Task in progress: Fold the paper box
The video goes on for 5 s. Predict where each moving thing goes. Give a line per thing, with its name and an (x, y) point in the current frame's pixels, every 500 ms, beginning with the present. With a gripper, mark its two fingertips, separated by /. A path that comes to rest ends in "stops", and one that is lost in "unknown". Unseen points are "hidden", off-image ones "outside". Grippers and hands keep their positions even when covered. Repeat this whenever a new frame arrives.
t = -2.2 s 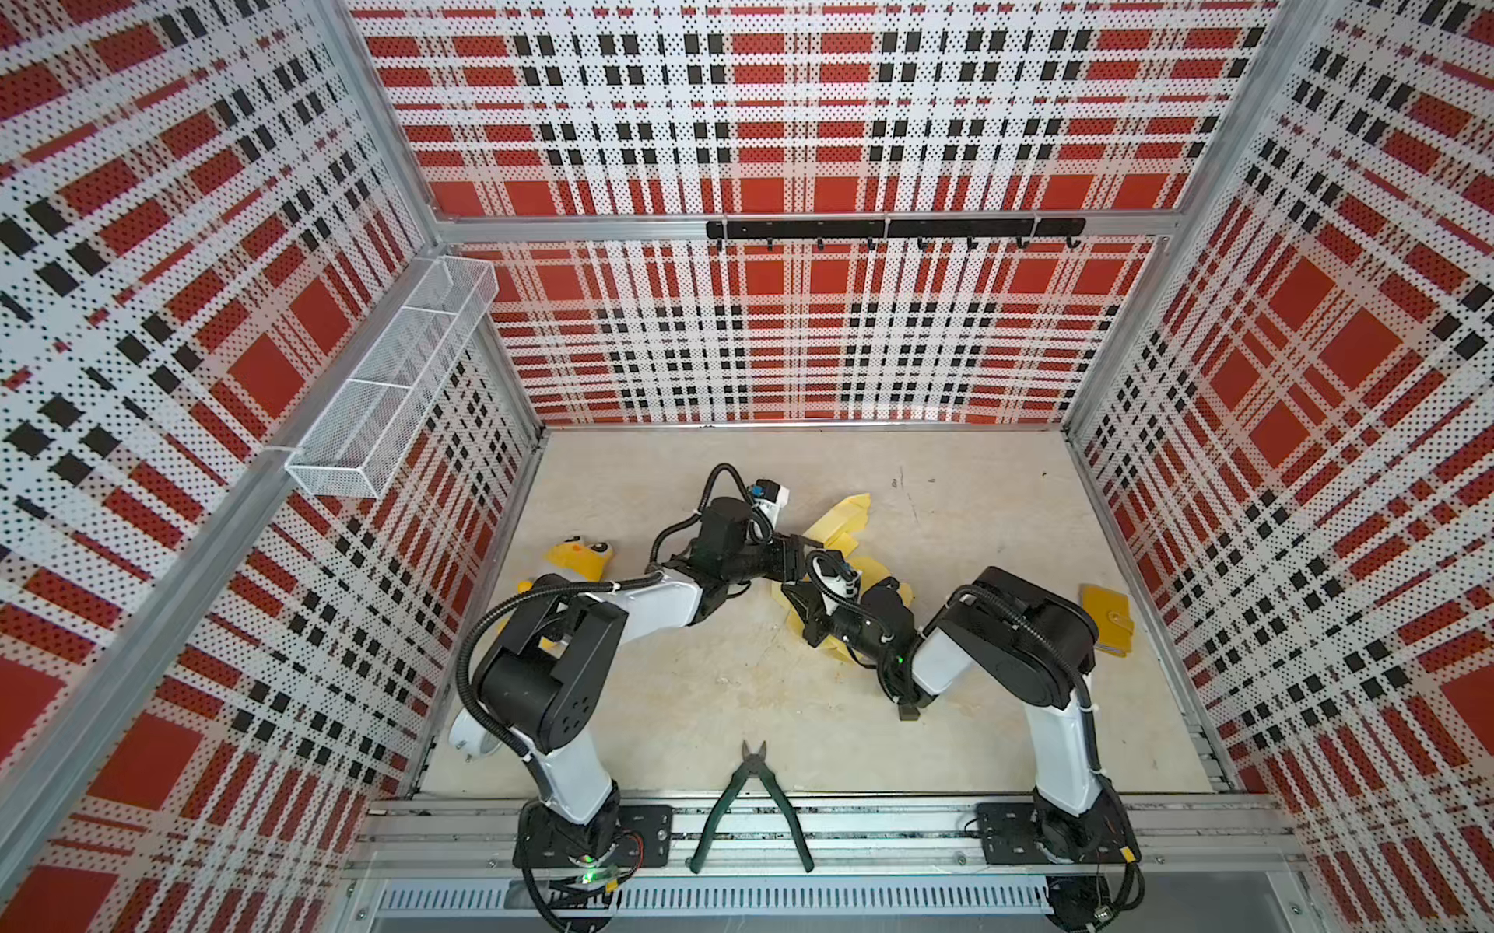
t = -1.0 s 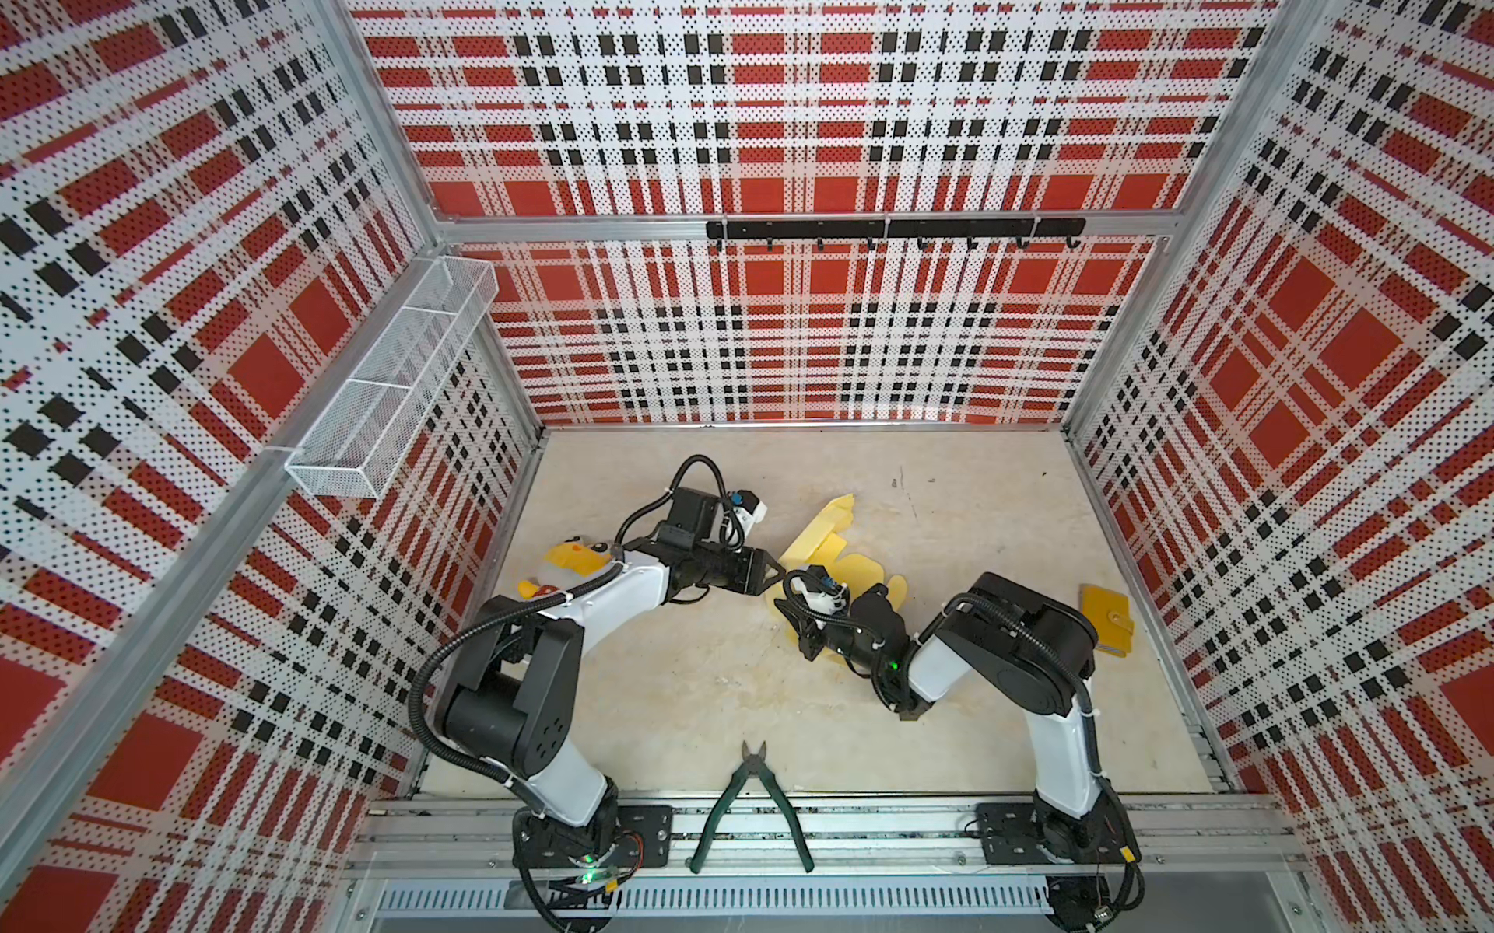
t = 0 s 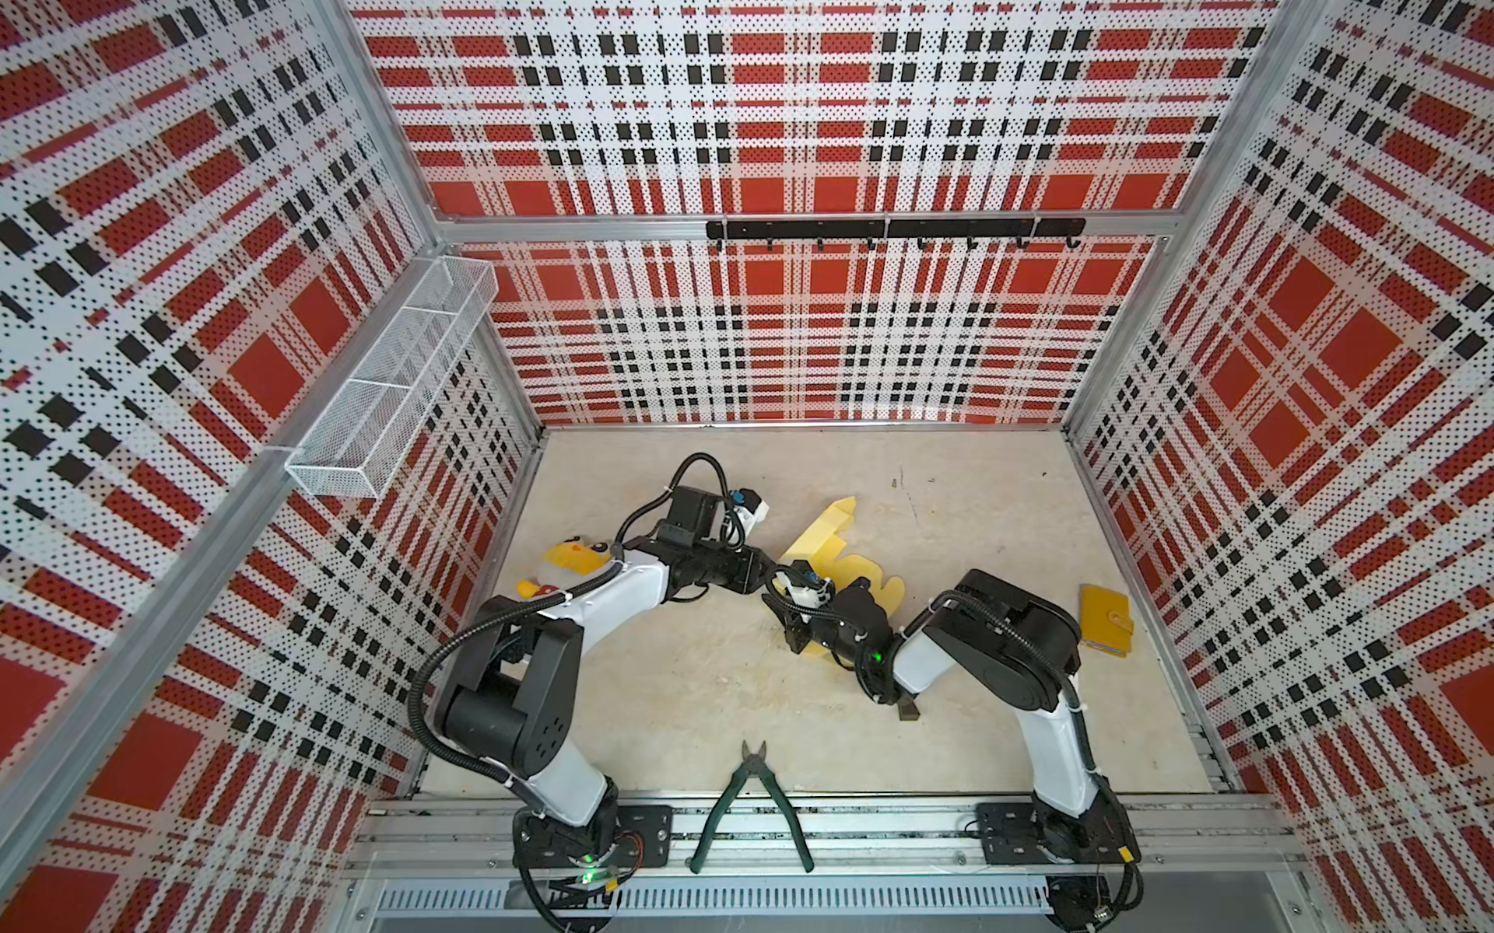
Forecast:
robot's left gripper: (771, 570)/(779, 573) (771, 571)/(779, 574) (771, 571)/(778, 574) (769, 571)/(777, 573) (762, 536)/(785, 548) (746, 498)/(778, 511) (704, 529)/(744, 538) (679, 516)/(719, 521) stops
robot's right gripper: (761, 599)/(766, 593) (766, 605)/(768, 603) (764, 610)/(775, 598) (764, 595)/(765, 594) (765, 606)/(788, 581) (809, 587)/(841, 573) (808, 549)/(831, 562) (795, 535)/(803, 542) (808, 521)/(809, 521) (805, 579)/(805, 578) (843, 615)/(843, 613)

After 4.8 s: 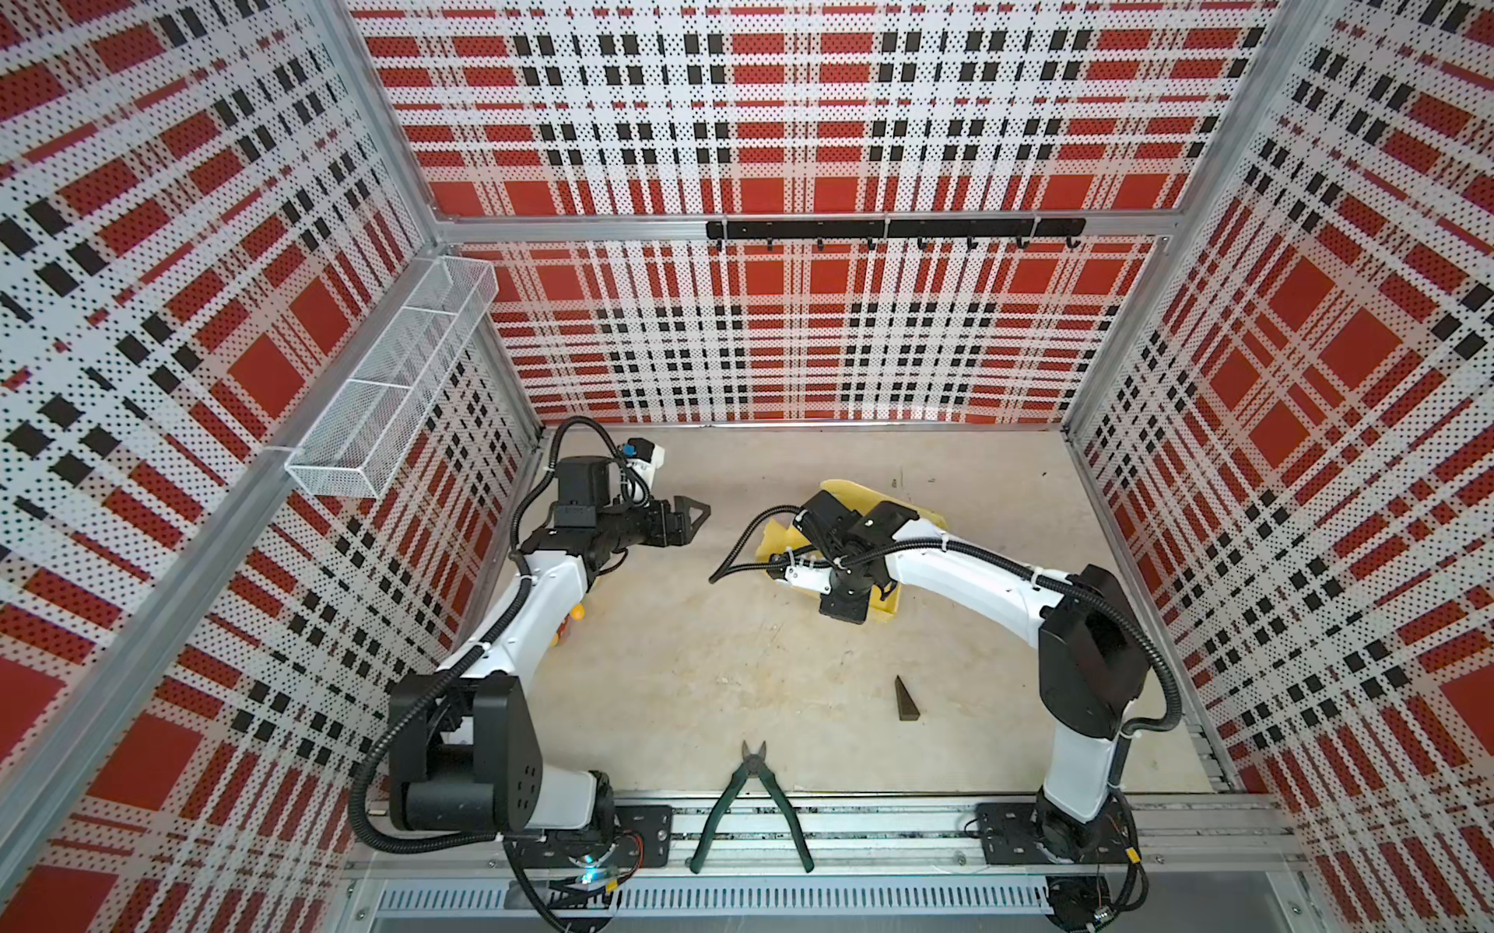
yellow paper box: (845, 548) (832, 564) (822, 576) (823, 576) (824, 576) (822, 576) (817, 576) (810, 575) (804, 574) (810, 563) (815, 555)
robot's left gripper: (671, 507)/(707, 510) (697, 515)/(732, 526) (711, 546)/(744, 556) (742, 560)/(773, 573) (756, 565)/(784, 574) (763, 573)/(785, 578) (764, 569)/(784, 572) (763, 582)/(780, 583) (764, 584)/(783, 581) (773, 573)/(791, 570) (775, 571)/(796, 567)
robot's right gripper: (836, 605)/(836, 604) (850, 631)/(847, 613) (880, 587)/(897, 561) (884, 569)/(906, 563) (874, 579)/(891, 577) (872, 586)/(885, 585) (868, 592)/(879, 591) (857, 594)/(867, 594) stops

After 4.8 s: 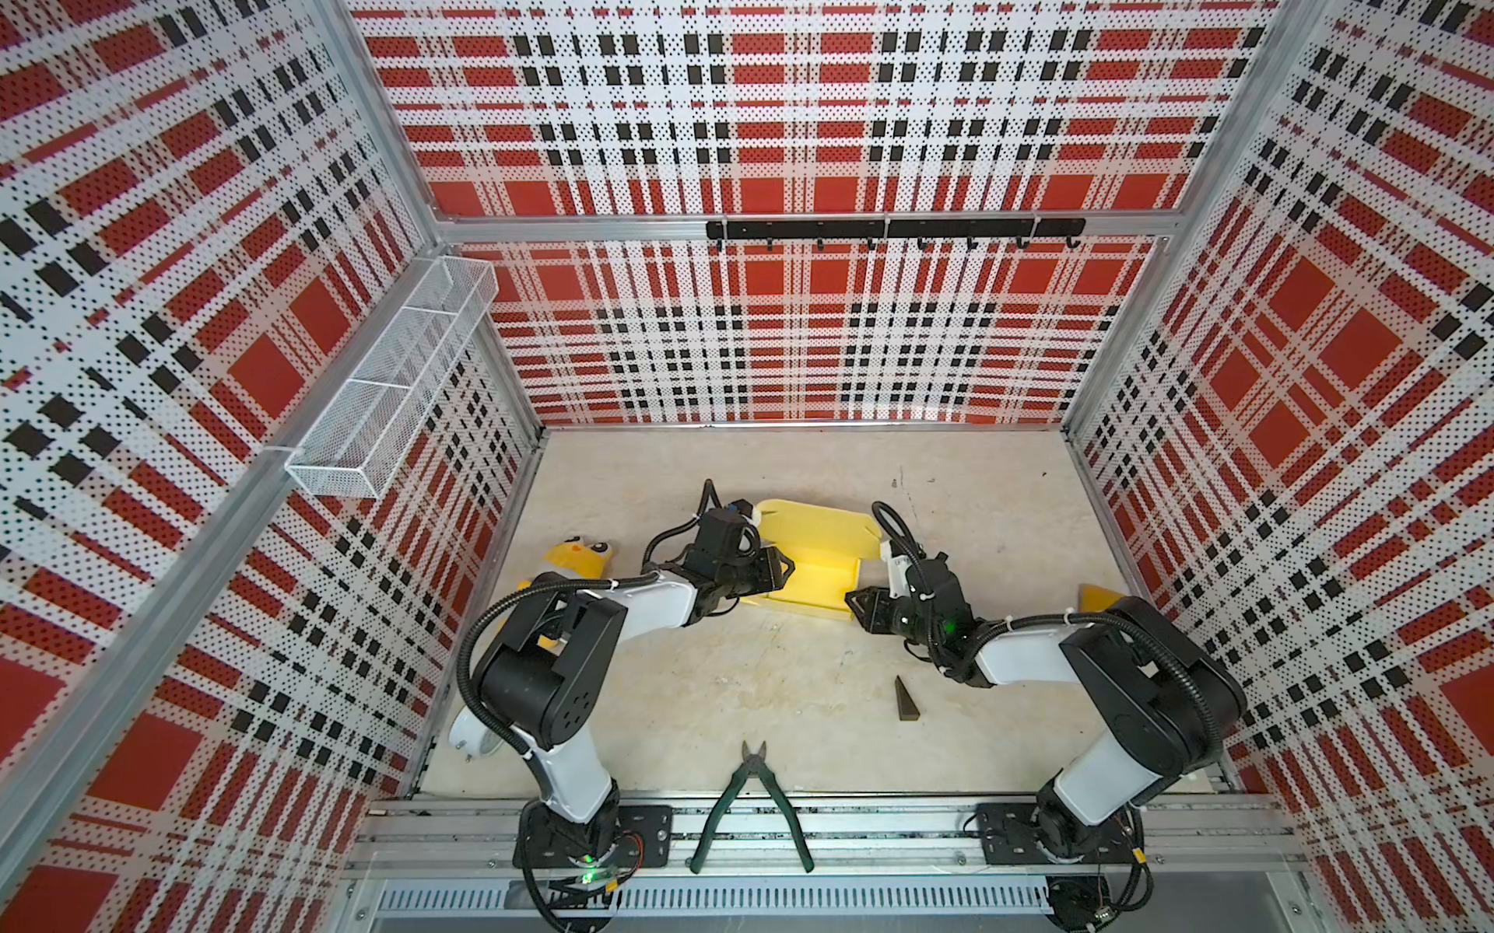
robot's left gripper: (777, 570)/(794, 567) (756, 559)/(781, 556) (748, 579)/(772, 573) (750, 594)/(774, 587) (760, 599)/(782, 594) (774, 592)/(795, 588) (751, 569)/(771, 563) (761, 581)/(782, 577) (770, 577)/(790, 574) (776, 586)/(794, 582) (785, 589)/(797, 587)

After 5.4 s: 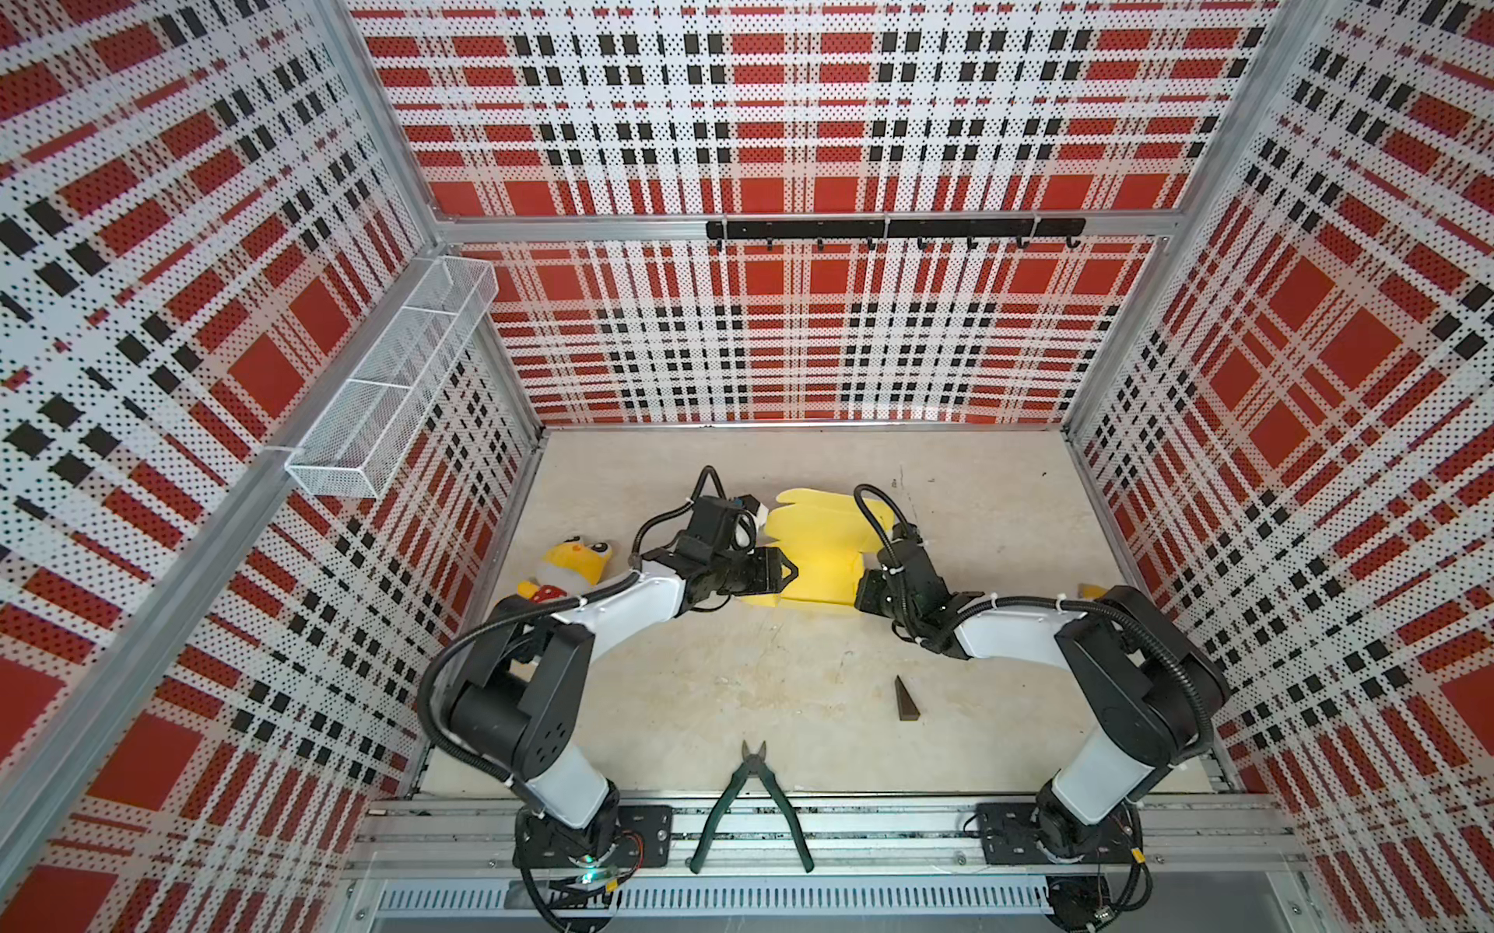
yellow paper box: (819, 548) (810, 546) (802, 548) (810, 542) (835, 526) (841, 519) (833, 524) (822, 534) (812, 555) (805, 582) (833, 599)
robot's left gripper: (776, 574)/(797, 573) (737, 534)/(760, 530) (752, 537)/(768, 534) (769, 547)/(784, 543) (709, 502)/(728, 492) (756, 518)/(770, 512) (773, 525)/(783, 521) (771, 543)/(784, 540) (763, 568)/(777, 569) (759, 566)/(762, 567) (791, 589)/(795, 592)
robot's right gripper: (860, 583)/(863, 584) (858, 579)/(861, 579) (852, 579)/(854, 580) (855, 577)/(857, 577) (889, 561)/(890, 562) (873, 549)/(875, 549) (865, 551)/(866, 551) (856, 561)/(858, 561) (845, 577)/(848, 577) (818, 586)/(833, 586) (861, 577)/(876, 576)

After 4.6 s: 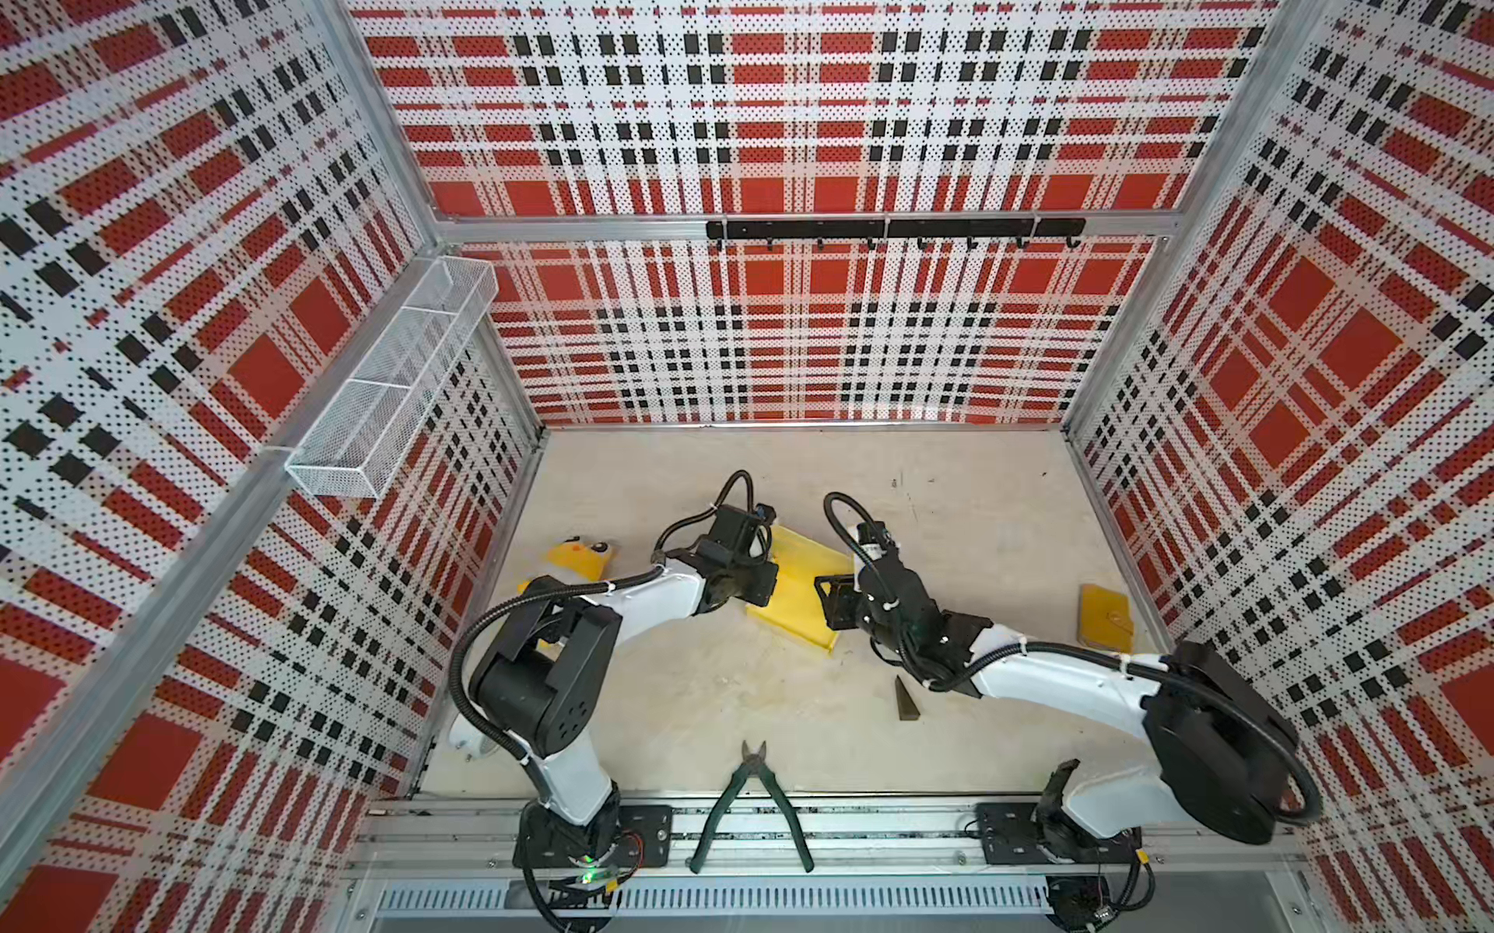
yellow paper box: (803, 588) (840, 603) (869, 616) (875, 616) (884, 616) (890, 616) (894, 616) (899, 616) (891, 622) (883, 627) (868, 620)
robot's left gripper: (767, 577)/(769, 578) (798, 589)/(804, 592) (823, 579)/(835, 590) (826, 580)/(843, 597) (837, 582)/(848, 594) (851, 595)/(852, 596) (845, 596)/(851, 604) (843, 608)/(843, 609) (835, 603)/(845, 614) (816, 594)/(837, 619) (794, 566)/(822, 589)
robot's right gripper: (818, 580)/(834, 579) (870, 574)/(886, 573) (911, 544)/(936, 541) (925, 546)/(951, 544) (931, 542)/(961, 541) (883, 570)/(915, 561) (905, 560)/(920, 556) (914, 556)/(918, 555) (913, 553)/(918, 552) (902, 561)/(915, 558) (887, 573)/(892, 571)

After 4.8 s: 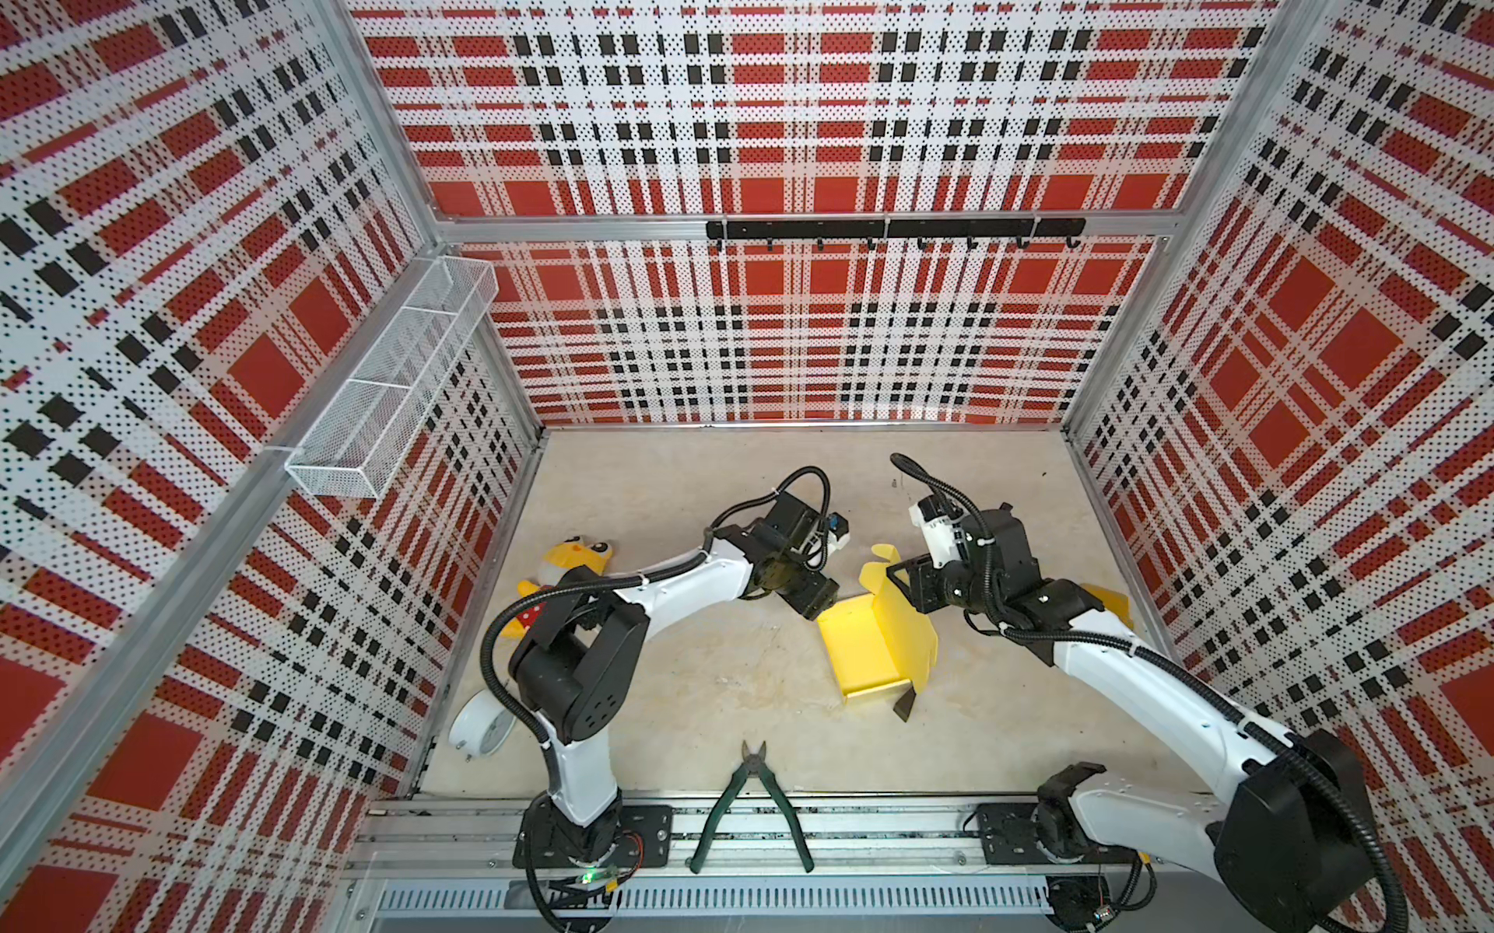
yellow paper box: (878, 630) (847, 599) (827, 581) stops
robot's left gripper: (807, 578)/(833, 602) (761, 532)/(787, 551) (735, 531)/(758, 550) (702, 520)/(733, 535) (687, 518)/(724, 533) (686, 518)/(723, 532) (682, 519)/(720, 532) stops
robot's right gripper: (888, 572)/(902, 567) (865, 551)/(867, 550) (808, 529)/(821, 514) (871, 553)/(899, 544) (881, 657)/(911, 662) (897, 691)/(928, 702) (891, 696)/(909, 702) (881, 676)/(894, 680) (821, 603)/(832, 604) (794, 588)/(805, 590) (793, 588)/(815, 593)

